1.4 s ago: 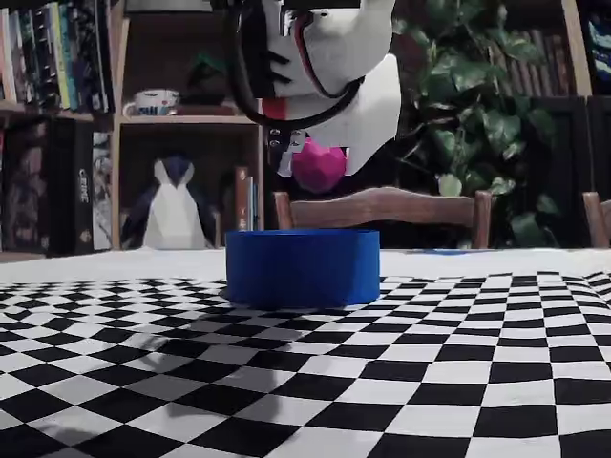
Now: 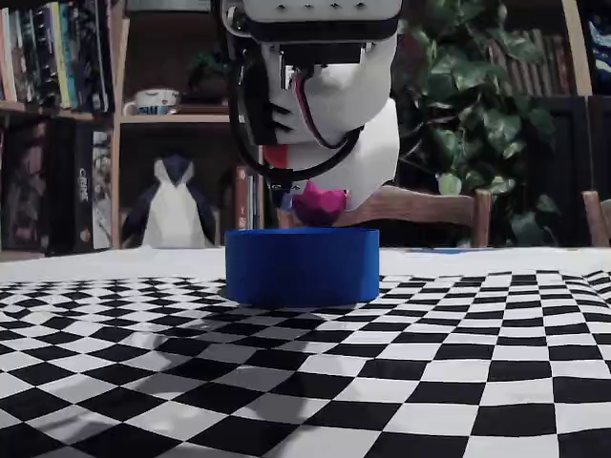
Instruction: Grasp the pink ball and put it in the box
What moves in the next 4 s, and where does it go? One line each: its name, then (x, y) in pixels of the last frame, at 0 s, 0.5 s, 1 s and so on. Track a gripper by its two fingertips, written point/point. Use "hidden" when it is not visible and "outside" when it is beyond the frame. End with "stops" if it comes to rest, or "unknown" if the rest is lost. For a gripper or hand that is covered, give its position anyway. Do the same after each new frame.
white robot gripper: (286, 208)/(350, 209) (286, 206)/(350, 207) (286, 204)/(350, 205) (286, 202)/(350, 203) (301, 164)/(348, 167) (316, 125)/(347, 131) (330, 87)/(345, 94) (334, 102)/(343, 110) (337, 118)/(342, 125)

